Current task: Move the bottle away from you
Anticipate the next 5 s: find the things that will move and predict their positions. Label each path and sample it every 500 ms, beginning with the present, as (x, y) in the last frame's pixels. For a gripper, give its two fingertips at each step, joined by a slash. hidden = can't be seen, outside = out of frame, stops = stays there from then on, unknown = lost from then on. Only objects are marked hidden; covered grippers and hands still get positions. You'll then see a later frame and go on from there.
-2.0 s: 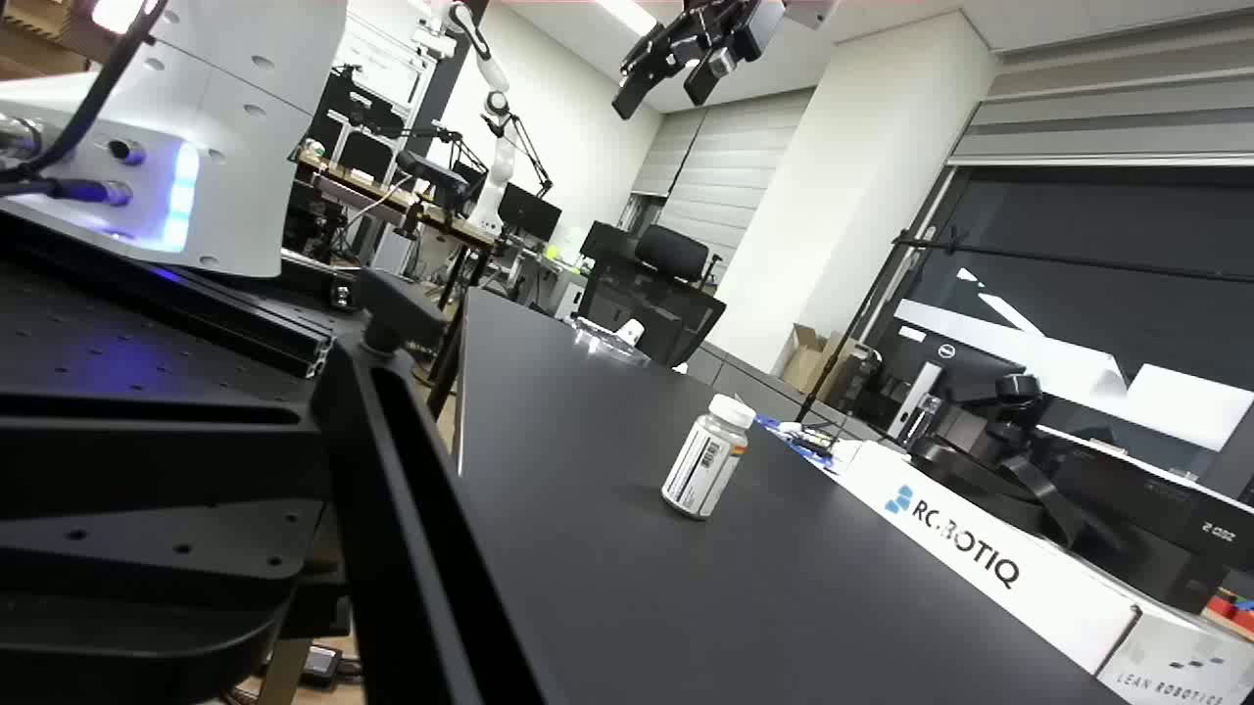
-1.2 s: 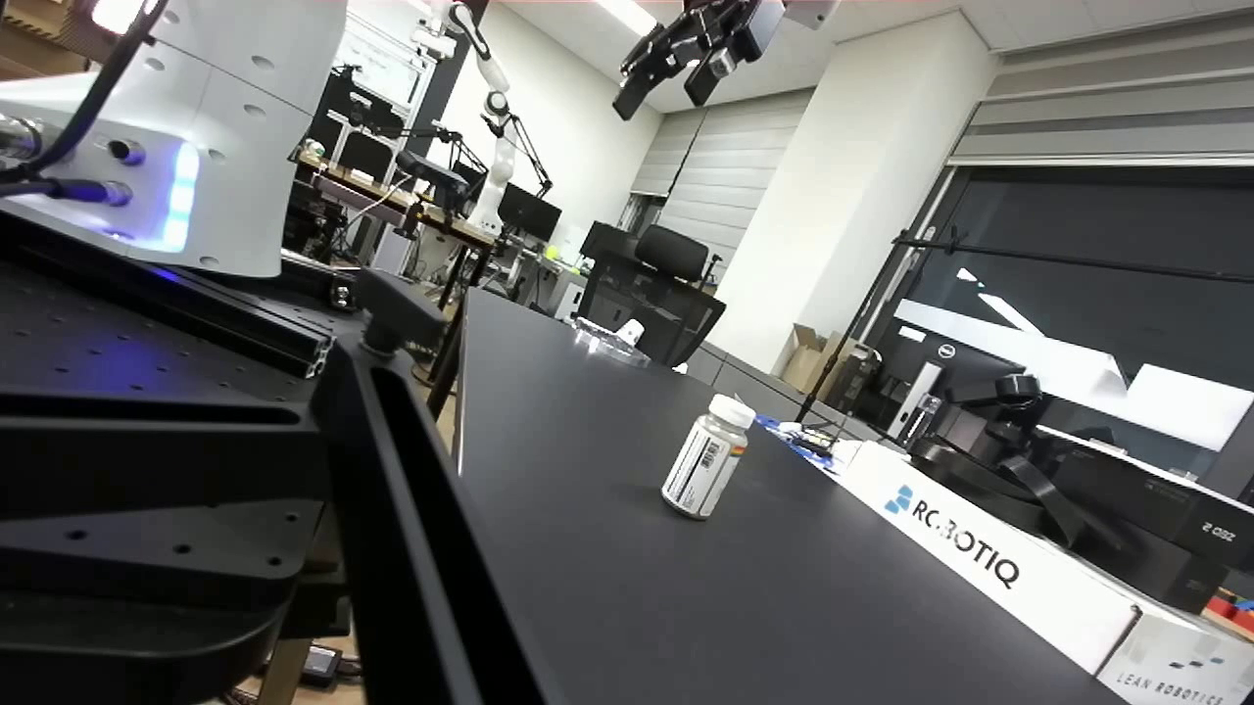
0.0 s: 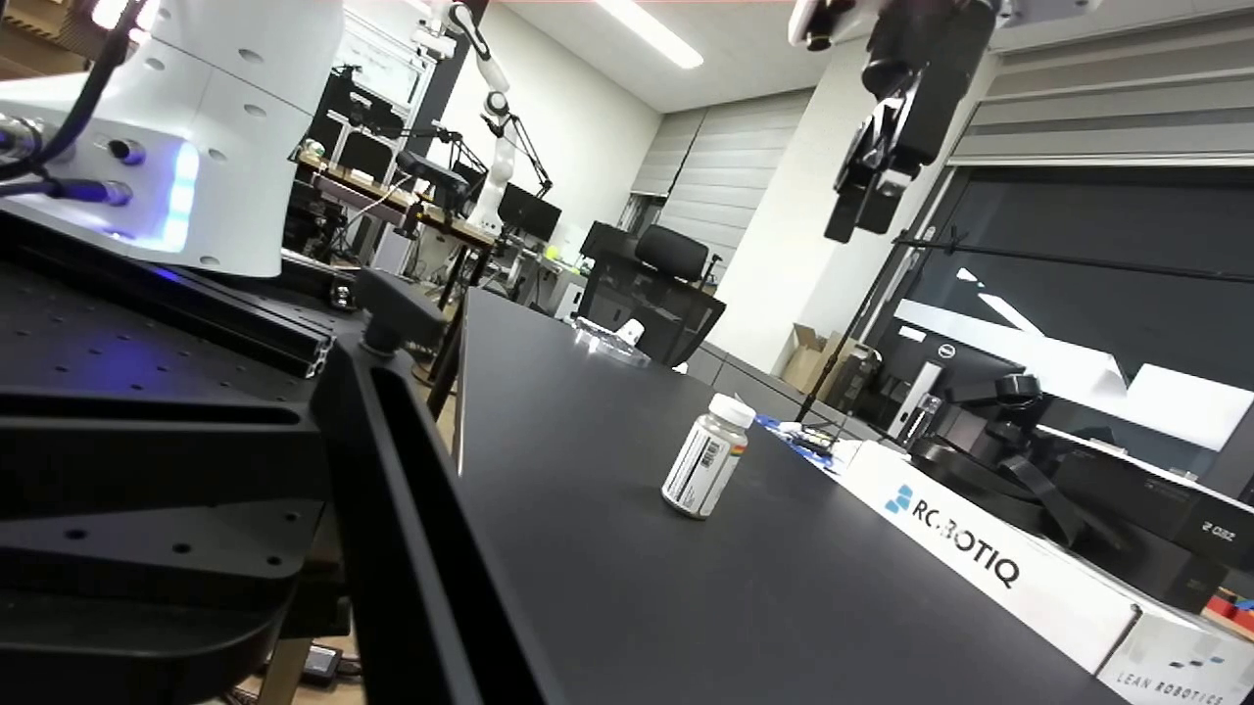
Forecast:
gripper: (871, 230)/(837, 240) (849, 314)/(846, 318) (779, 378)/(793, 380) (744, 398)/(767, 400) (734, 398)/(758, 401) (723, 394)/(745, 397) (722, 398)/(744, 400) (718, 402)/(740, 405) (723, 400)/(744, 404) (723, 394)/(742, 400) (731, 401)/(751, 408)

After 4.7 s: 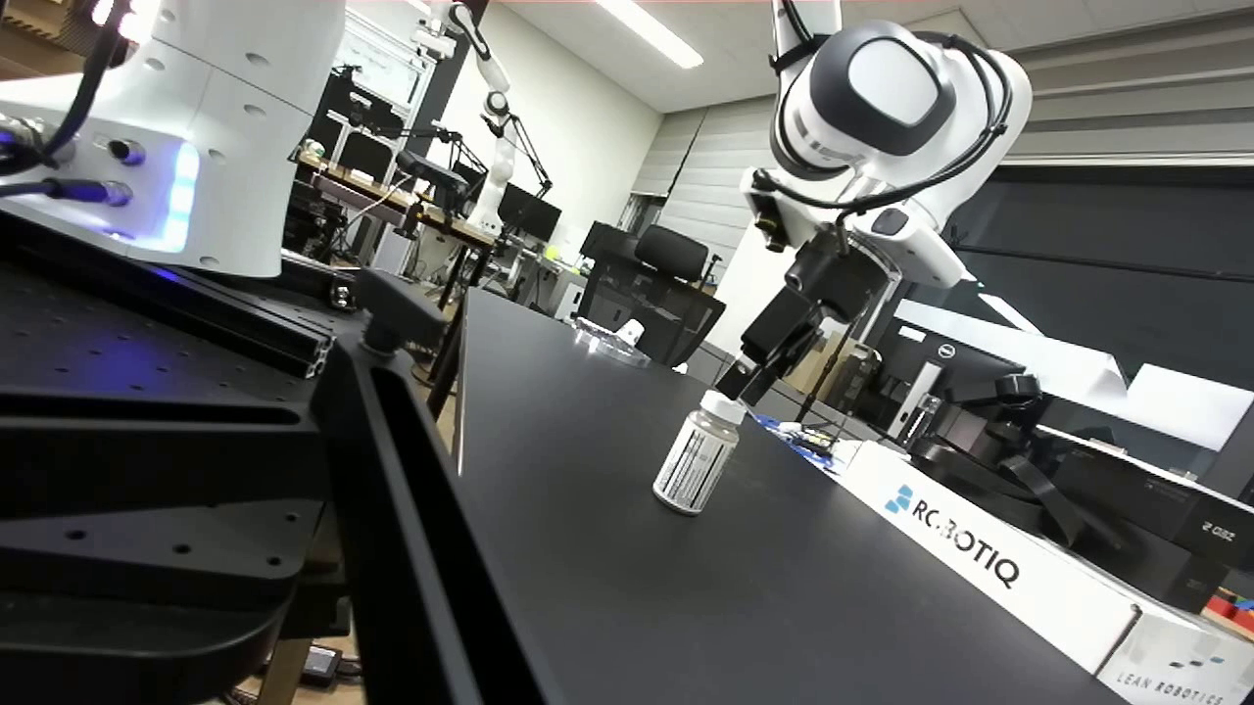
white pill bottle: (699, 452) (699, 452) (699, 452) (699, 452) (699, 452) (700, 451) (708, 441) (728, 406) (735, 378) (730, 374) (796, 391)
gripper: (727, 397)/(747, 402) (729, 405)/(750, 412) (722, 419)/(744, 421) (715, 425)/(738, 422) (706, 431)/(729, 425) (701, 445)/(724, 435) (702, 451)/(716, 444) (730, 414)/(741, 407) (735, 377)/(742, 372) (733, 378)/(740, 372) (797, 393)/(799, 386)

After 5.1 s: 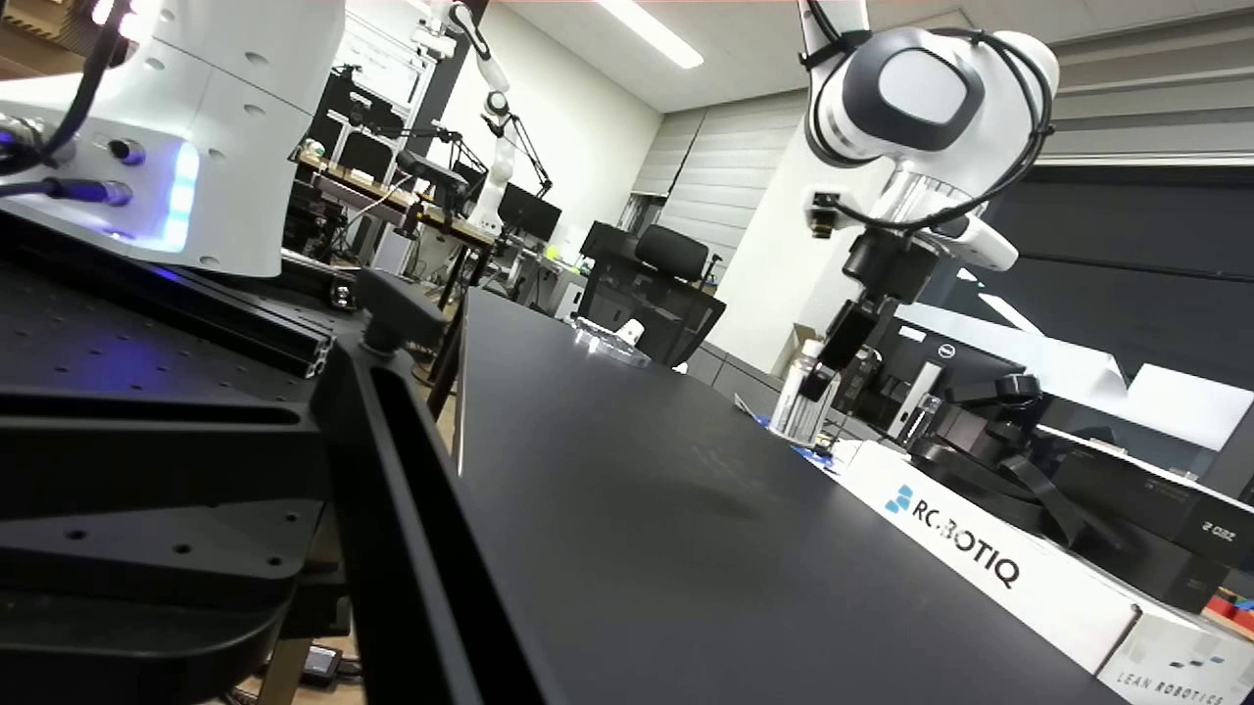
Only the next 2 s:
white pill bottle: (807, 394) (822, 427) (817, 443) (813, 455) (813, 462)
gripper: (809, 398)/(810, 390) (829, 433)/(827, 425) (820, 442)/(816, 434) (819, 460)/(815, 451) (835, 451)/(826, 439)

